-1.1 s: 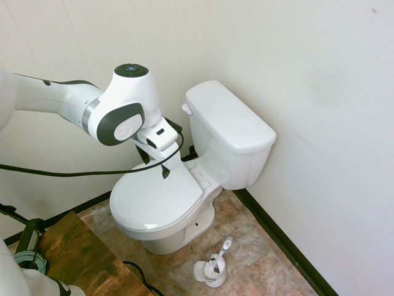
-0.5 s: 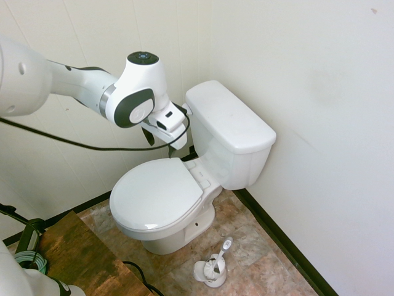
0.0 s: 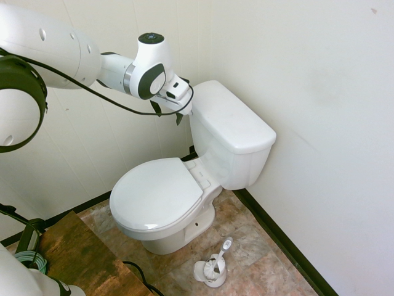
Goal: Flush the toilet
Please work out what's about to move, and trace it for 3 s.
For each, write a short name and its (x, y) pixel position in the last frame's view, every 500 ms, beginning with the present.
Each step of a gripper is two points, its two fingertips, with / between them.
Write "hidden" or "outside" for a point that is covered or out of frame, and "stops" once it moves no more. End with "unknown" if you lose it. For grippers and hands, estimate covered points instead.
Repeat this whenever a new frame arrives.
robot gripper: (159, 116)/(178, 125) (166, 111)/(183, 119) (173, 107)/(183, 111) (181, 105)/(184, 106) (184, 107)/(186, 108) (184, 110)/(186, 111) (184, 110)/(186, 112)

